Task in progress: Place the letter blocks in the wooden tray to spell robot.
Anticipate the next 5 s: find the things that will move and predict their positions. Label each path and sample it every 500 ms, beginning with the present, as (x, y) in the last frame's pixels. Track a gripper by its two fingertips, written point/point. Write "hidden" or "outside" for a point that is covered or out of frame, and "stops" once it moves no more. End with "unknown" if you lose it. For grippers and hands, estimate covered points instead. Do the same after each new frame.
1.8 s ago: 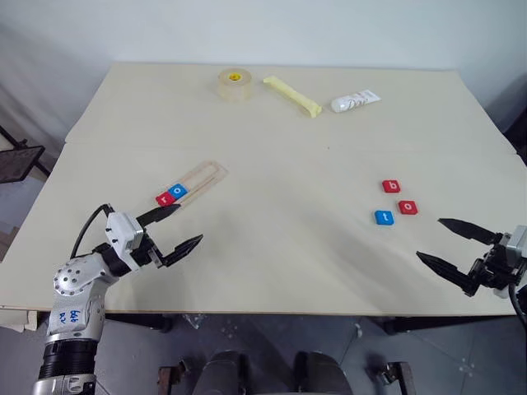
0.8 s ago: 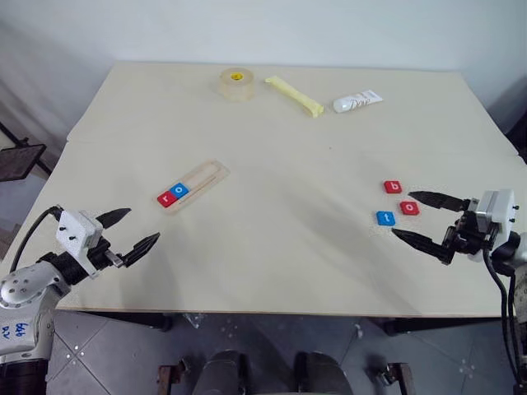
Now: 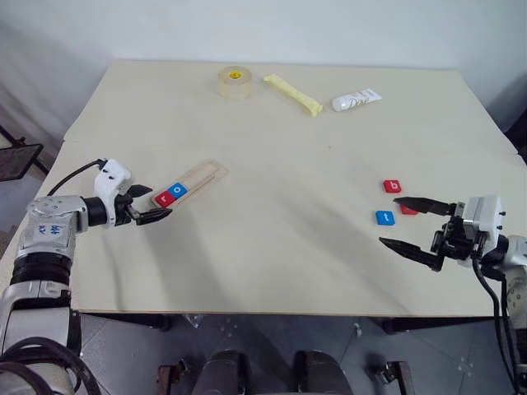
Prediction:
wooden tray: (191, 187) (191, 187) (190, 187) (234, 196) (284, 212) (320, 229) (326, 240) stops
red letter r block: (166, 199) (166, 199) (166, 199) (205, 204) (251, 213) (285, 226) (295, 237) stops
blue letter o block: (178, 191) (178, 191) (178, 191) (220, 198) (267, 211) (302, 226) (311, 237) stops
left gripper: (153, 189)/(173, 210) (157, 191)/(175, 212) (160, 192)/(177, 213) (203, 195)/(212, 220) (250, 202)/(254, 231) (284, 212)/(286, 245) (292, 221)/(297, 255) (263, 197)/(272, 234) (243, 195)/(252, 234) (242, 214)/(247, 253) (245, 213)/(250, 252)
right gripper: (379, 238)/(393, 200) (379, 240)/(394, 202) (379, 239)/(395, 202) (379, 238)/(396, 201) (384, 249)/(402, 211) (392, 261)/(411, 225) (397, 263)/(419, 227) (407, 251)/(439, 229) (418, 236)/(454, 223) (426, 226)/(461, 213) (422, 219)/(455, 204)

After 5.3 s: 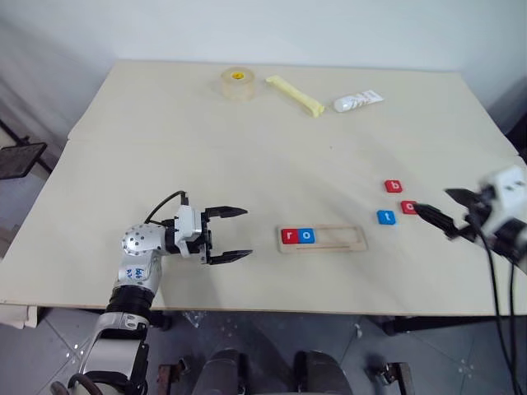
red letter b block: (394, 186) (394, 185) (396, 186) (405, 201) (413, 230) (410, 244) (405, 247) (405, 247) (405, 249) (401, 246) (387, 229)
left gripper: (248, 211)/(253, 251) (253, 215)/(259, 254) (252, 219)/(259, 260) (250, 220)/(256, 260) (249, 221)/(253, 261) (248, 221)/(250, 262) (247, 216)/(249, 258) (249, 219)/(251, 262) (247, 222)/(251, 267) (247, 219)/(252, 263) (249, 214)/(255, 257)
right gripper: (413, 205)/(444, 190) (380, 187)/(414, 176) (382, 187)/(409, 182) (396, 202)/(415, 199) (403, 229)/(424, 229) (397, 242)/(424, 242) (392, 251)/(423, 240) (400, 265)/(414, 234) (402, 264)/(405, 235) (398, 255)/(401, 238) (384, 239)/(388, 220)

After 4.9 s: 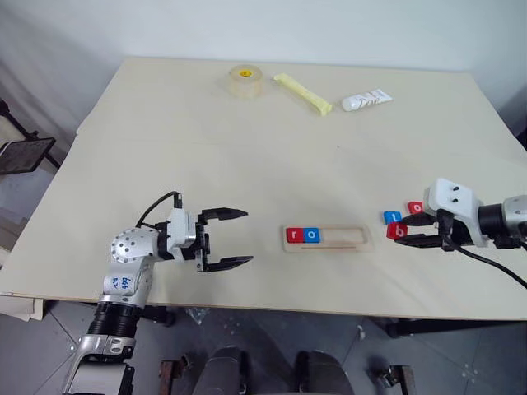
red letter b block: (397, 230) (348, 223) (331, 230) (327, 234) stops
red letter o block: (417, 208) hidden hidden hidden hidden hidden (418, 209) (418, 209) (417, 208) (415, 208) (412, 219)
right gripper: (394, 240)/(398, 221) (346, 233)/(348, 214) (329, 239)/(330, 221) (326, 243)/(326, 225) (323, 254)/(321, 220) (375, 252)/(390, 224) (433, 256)/(462, 236) (429, 237)/(462, 222) (409, 212)/(444, 204) (403, 209)/(432, 205) (402, 220)/(423, 218)

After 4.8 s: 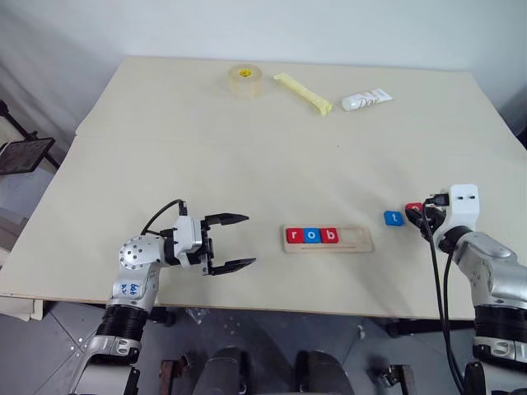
red letter o block: (414, 209) (408, 235) (406, 239) (403, 244) (402, 246) (401, 247) (376, 241) (352, 236) (343, 234) (342, 234) (346, 235)
right gripper: (405, 210)/(426, 207) (398, 235)/(419, 233) (401, 247)/(423, 233) (404, 258)/(427, 232) (403, 259)/(413, 233) (399, 256)/(402, 239) (375, 250)/(377, 233) (351, 244)/(352, 227) (342, 243)/(341, 224) (341, 243)/(341, 214) (371, 243)/(385, 210)

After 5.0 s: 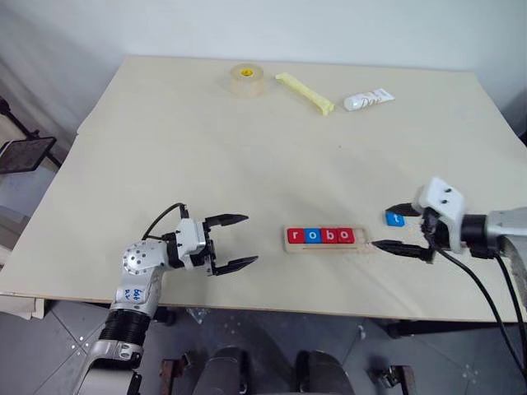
blue letter t block: (394, 219) (390, 217) (391, 217) (393, 217) (398, 230) (401, 240) (400, 240) (399, 241) (388, 233) (370, 229) (362, 231)
right gripper: (371, 243)/(385, 210) (438, 269)/(469, 249) (413, 246)/(439, 234) (388, 222)/(410, 219) (388, 230)/(409, 230) (385, 241)/(415, 235) (389, 254)/(409, 229) (395, 257)/(399, 231) (386, 243)/(388, 224) (368, 238)/(370, 220) (361, 240)/(361, 222)

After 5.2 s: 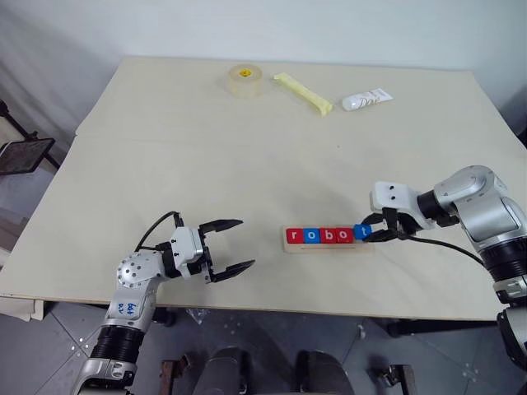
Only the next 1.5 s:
left gripper: (243, 221)/(255, 260) (238, 215)/(251, 253) (232, 209)/(246, 246) (223, 203)/(237, 239)
right gripper: (361, 240)/(361, 223) (371, 250)/(373, 226) (381, 259)/(384, 228) (393, 273)/(396, 236)

